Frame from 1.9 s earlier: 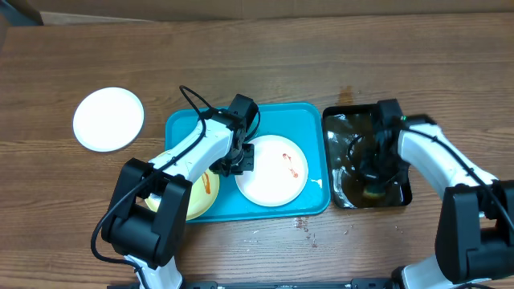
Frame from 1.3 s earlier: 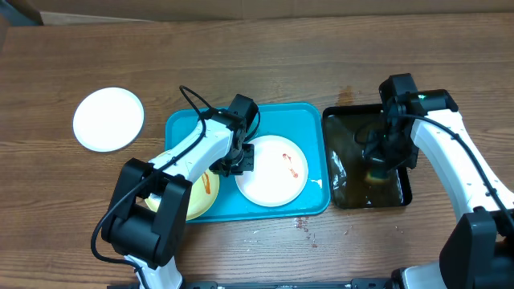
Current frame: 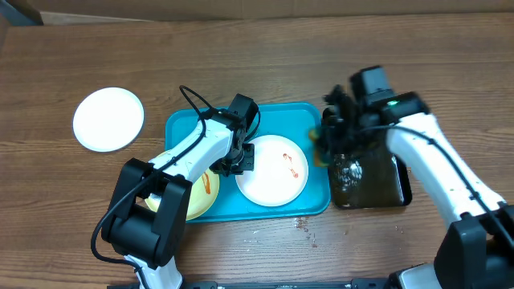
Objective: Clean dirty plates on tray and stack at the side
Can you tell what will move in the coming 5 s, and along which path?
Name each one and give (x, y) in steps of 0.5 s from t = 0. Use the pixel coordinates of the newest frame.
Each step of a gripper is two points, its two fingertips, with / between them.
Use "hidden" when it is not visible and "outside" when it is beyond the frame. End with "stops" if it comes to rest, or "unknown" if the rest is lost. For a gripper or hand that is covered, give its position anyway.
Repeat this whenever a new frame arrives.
green and yellow sponge: (320, 147) (288, 161) (289, 162) (290, 164) (290, 165) (290, 168) (287, 166) (286, 162) (292, 162) (288, 166) (271, 165)
robot's right gripper: (319, 149)/(320, 149) (289, 159)/(289, 159) (291, 162)/(297, 160) (290, 163)/(302, 157) (292, 164)/(303, 160) (297, 166)/(299, 166) (292, 167)/(292, 167) (281, 160)/(282, 160) (294, 167)/(294, 167) (290, 173)/(290, 173) (270, 170)/(270, 170)

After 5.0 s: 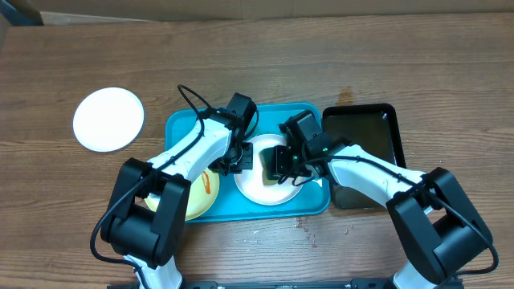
white plate with red stain: (270, 169) (270, 169) (268, 162) (263, 147) (255, 111) (261, 108) (259, 111) (221, 101) (152, 108) (100, 119) (105, 119)
green and yellow sponge: (271, 165) (281, 154) (323, 153) (361, 155) (377, 172) (375, 181) stops
robot's left gripper: (235, 170)/(236, 170) (235, 170)/(236, 170) (235, 170)/(236, 170) (229, 141)/(229, 141) (233, 101)/(233, 101) (247, 96)/(247, 97) (249, 101)/(249, 102) (183, 96)/(183, 96) (60, 126)/(60, 126) (63, 143)/(76, 128) (110, 156)/(127, 134)
robot's right gripper: (270, 170)/(270, 170) (281, 159)/(281, 159) (291, 151)/(291, 151) (371, 162)/(371, 162) (377, 176)/(379, 177) (360, 172)/(395, 184) stops

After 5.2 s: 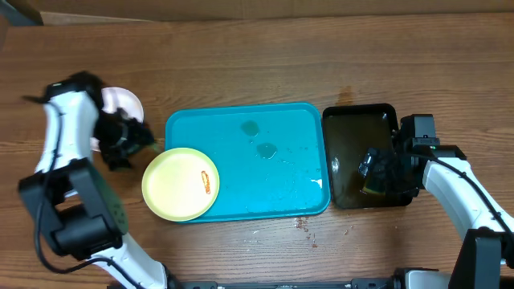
yellow plate: (181, 184) (181, 184) (195, 180) (214, 176) (237, 171) (245, 170) (247, 169) (248, 167) (254, 165) (258, 165) (259, 168)
robot's left gripper: (134, 167)/(157, 150) (136, 180)/(163, 171) (138, 197)/(153, 190) (179, 185)/(184, 183) (201, 181)/(208, 179) (211, 180)/(222, 177) (210, 180)/(221, 177) (211, 176)/(222, 173) (220, 173)/(232, 172) (219, 172)/(233, 171) (226, 174)/(226, 174)
robot's right gripper: (360, 171)/(395, 184) (360, 172)/(395, 184) (360, 171)/(395, 184) (360, 171)/(395, 184) (360, 172)/(395, 184) (358, 165)/(392, 178) (361, 184)/(384, 192) (363, 172)/(391, 180) (368, 172)/(388, 177) (374, 180)/(382, 182) (381, 167)/(381, 167)

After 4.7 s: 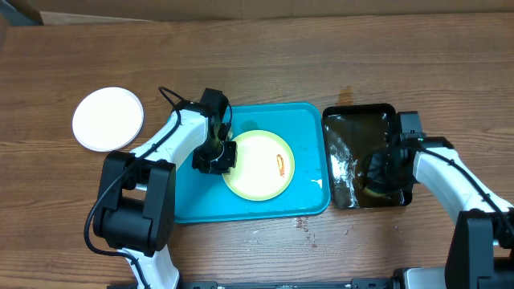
green and yellow sponge: (376, 182) (372, 178) (369, 174) (368, 172) (364, 172) (363, 172) (366, 171) (361, 169) (361, 170) (364, 172) (365, 174)
robot's left gripper: (223, 173)/(228, 173) (225, 174)/(226, 174) (225, 174)/(226, 174) (225, 173)/(226, 173) (225, 173)/(226, 173) (225, 174)/(226, 174) (225, 174)/(226, 174) (224, 174)/(226, 174) (224, 174)/(226, 174) (224, 173)/(227, 173) (223, 164)/(234, 164)
robot's right gripper: (377, 183)/(378, 183) (378, 164)/(378, 164) (360, 167)/(376, 170) (349, 159)/(349, 159) (333, 165)/(333, 165) (331, 166)/(331, 166) (332, 166)/(344, 168) (354, 168)/(379, 171) (355, 173)/(382, 175) (355, 165)/(377, 167) (370, 169)/(370, 169)

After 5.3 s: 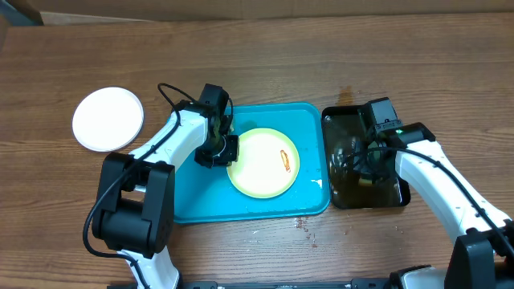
green and yellow sponge: (367, 173) (369, 168) (351, 152) (293, 147) (280, 152) (280, 154) (280, 157) (280, 159) (279, 161) (266, 164) (274, 137)
robot's right gripper: (372, 169)/(372, 169) (375, 160)/(375, 160) (361, 158)/(361, 158) (290, 148)/(290, 148) (286, 152)/(286, 152) (283, 155)/(283, 155) (281, 159)/(289, 155) (288, 161)/(291, 159) (292, 165)/(292, 165) (273, 171)/(274, 171) (264, 146)/(264, 146)

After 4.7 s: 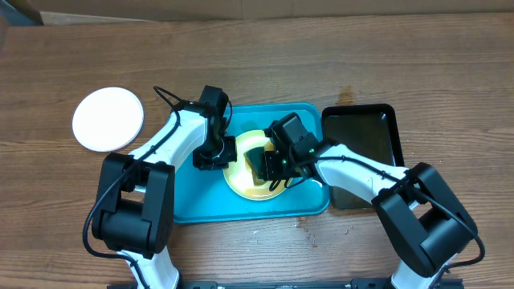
yellow plate: (259, 165) (260, 164) (267, 135) (273, 106) (279, 81) (276, 80) (250, 104) (130, 97) (95, 105) (104, 113) (108, 117)
green and yellow sponge: (258, 165) (285, 119) (321, 136) (356, 153) (377, 164) (377, 164) (377, 164) (377, 164) (377, 164) (376, 164) (371, 171)
robot's left gripper: (225, 167)/(226, 167) (226, 167)/(226, 167) (216, 142)/(216, 142) (238, 95)/(238, 95) (262, 71)/(262, 71) (259, 70)/(260, 70) (218, 89)/(218, 89) (77, 111)/(77, 110) (69, 132)/(69, 132) (75, 137)/(75, 137) (68, 145)/(91, 119)
robot's right gripper: (262, 174)/(262, 174) (292, 128)/(292, 128) (381, 153)/(381, 153) (382, 164)/(382, 164) (382, 165)/(382, 165) (381, 165)/(381, 165) (381, 166)/(381, 166) (381, 165)/(382, 165) (382, 165)/(382, 165) (380, 162)/(381, 162) (363, 163)/(392, 171)

